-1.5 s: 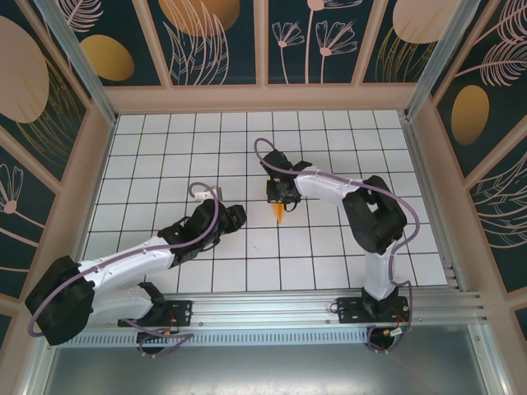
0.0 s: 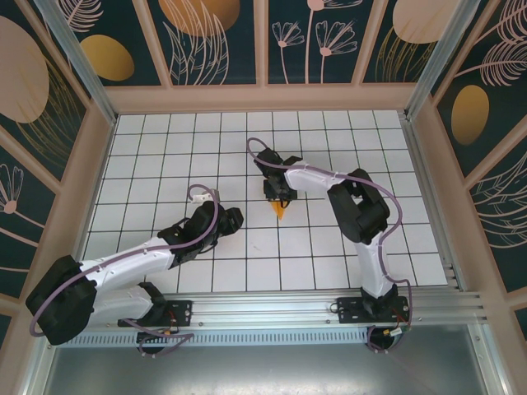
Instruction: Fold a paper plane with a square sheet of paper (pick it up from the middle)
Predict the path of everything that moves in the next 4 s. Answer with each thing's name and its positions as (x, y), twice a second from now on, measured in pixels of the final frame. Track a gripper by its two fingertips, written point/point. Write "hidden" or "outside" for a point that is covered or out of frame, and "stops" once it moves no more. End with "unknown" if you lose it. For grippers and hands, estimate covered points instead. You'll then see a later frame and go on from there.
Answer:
robot's left gripper: (225, 218)/(238, 214) (225, 218)/(238, 214) (226, 218)/(238, 214) (214, 211)/(231, 207) (164, 198)/(193, 188) (132, 196)/(160, 181) (129, 197)/(158, 186) (134, 188)/(164, 181) (135, 184)/(164, 177)
robot's right gripper: (276, 197)/(283, 197) (274, 196)/(284, 195) (271, 186)/(286, 185) (341, 163)/(366, 172) (359, 188)/(383, 194) (363, 183)/(387, 187) (355, 180)/(382, 184) stops

